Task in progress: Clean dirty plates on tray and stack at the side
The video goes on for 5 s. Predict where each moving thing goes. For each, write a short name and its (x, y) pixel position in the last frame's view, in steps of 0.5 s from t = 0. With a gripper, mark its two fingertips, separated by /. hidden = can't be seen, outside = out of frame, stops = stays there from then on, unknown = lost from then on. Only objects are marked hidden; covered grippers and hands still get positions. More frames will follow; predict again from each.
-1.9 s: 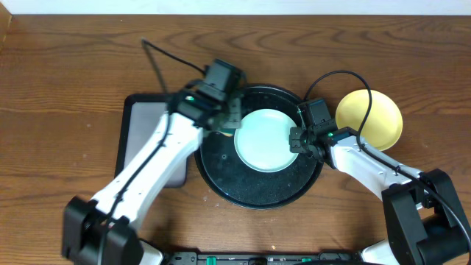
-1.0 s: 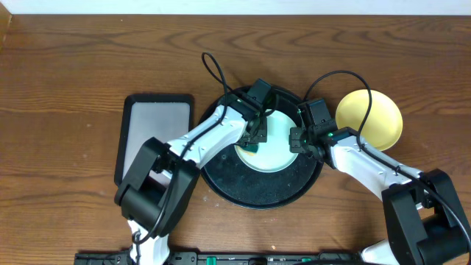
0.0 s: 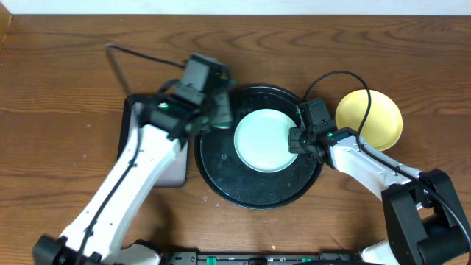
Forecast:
pale green plate: (266, 141) (266, 141) (266, 141) (256, 122) (232, 112) (229, 100) (239, 87) (258, 77) (270, 79) (263, 92) (227, 123)
green and yellow sponge: (222, 112) (143, 121) (135, 127) stops
robot's left gripper: (215, 106)/(217, 105) (132, 119)/(134, 118) (124, 124)/(126, 124) stops
robot's right gripper: (292, 138)/(302, 138) (295, 141)/(300, 141) (296, 139)/(296, 139) (288, 116)/(288, 116) (261, 104)/(261, 104) (237, 81)/(237, 81) (236, 79)/(236, 79) (279, 77)/(279, 77) (287, 83)/(287, 83) (280, 90)/(280, 90) (242, 118)/(242, 118)

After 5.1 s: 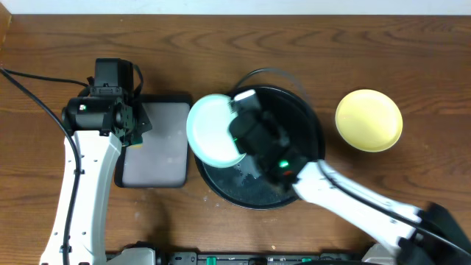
pale green plate: (219, 130) (319, 102) (376, 114) (374, 117) stops
green and yellow sponge: (135, 128) (135, 128) (136, 127) (136, 127) (145, 129) (153, 133) (155, 135) (161, 138) (167, 139) (170, 141) (174, 143)
robot's left gripper: (126, 127)/(128, 126) (126, 127)/(128, 126) (127, 127)/(129, 126) (127, 126)/(129, 125) (141, 128)/(143, 127) (153, 132)/(155, 132) (155, 134)/(157, 134) (161, 136)/(163, 136) (169, 137)/(170, 137) (170, 138)/(171, 137) (175, 143)/(177, 143)
robot's right gripper: (247, 114)/(247, 114) (360, 100)/(360, 100) (425, 122)/(425, 122) (394, 122)/(410, 133) (351, 130)/(368, 138) (313, 139)/(333, 140) (307, 145)/(325, 145) stops

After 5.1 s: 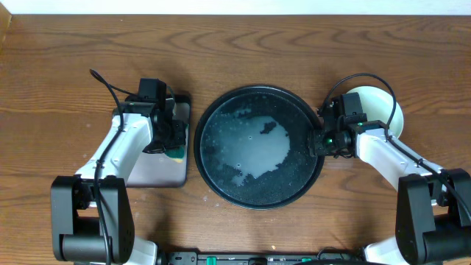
green and yellow sponge: (174, 143) (177, 144) (180, 146) (182, 143) (173, 136) (156, 131) (163, 131) (166, 137) stops
robot's left gripper: (176, 143)/(177, 143) (176, 146)/(178, 146) (182, 147)/(183, 147) (187, 145)/(189, 145) (173, 129)/(174, 129) (155, 118)/(157, 118) (161, 133)/(163, 133) (163, 135)/(168, 135) (157, 132)/(173, 130) (145, 110)/(173, 106) (145, 110)/(173, 105)
robot's right gripper: (307, 145)/(325, 145) (307, 145)/(325, 145) (307, 145)/(325, 145) (307, 145)/(325, 145) (307, 145)/(327, 145) (309, 114)/(333, 110) (308, 116)/(336, 111) stops

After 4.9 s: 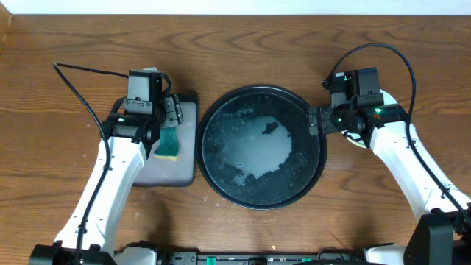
robot's right gripper: (306, 118)/(339, 112) (306, 118)/(339, 112) (308, 115)/(342, 109) (339, 111)/(386, 97) (374, 164)/(434, 145) (358, 217)/(406, 202) (362, 176)/(414, 166) (362, 148)/(416, 139) (340, 149)/(382, 141) (340, 153)/(380, 149) (340, 153)/(380, 149)

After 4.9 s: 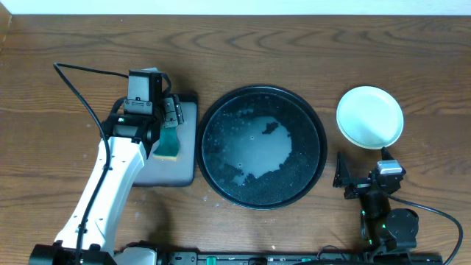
robot's left gripper: (144, 110)/(173, 106) (144, 110)/(173, 106) (131, 101)/(162, 95) (105, 111)/(142, 103) (93, 186)/(131, 178) (103, 198)/(137, 191) (97, 146)/(129, 141) (116, 145)/(140, 138) (125, 152)/(148, 143) (125, 155)/(151, 147) (125, 155)/(151, 147)

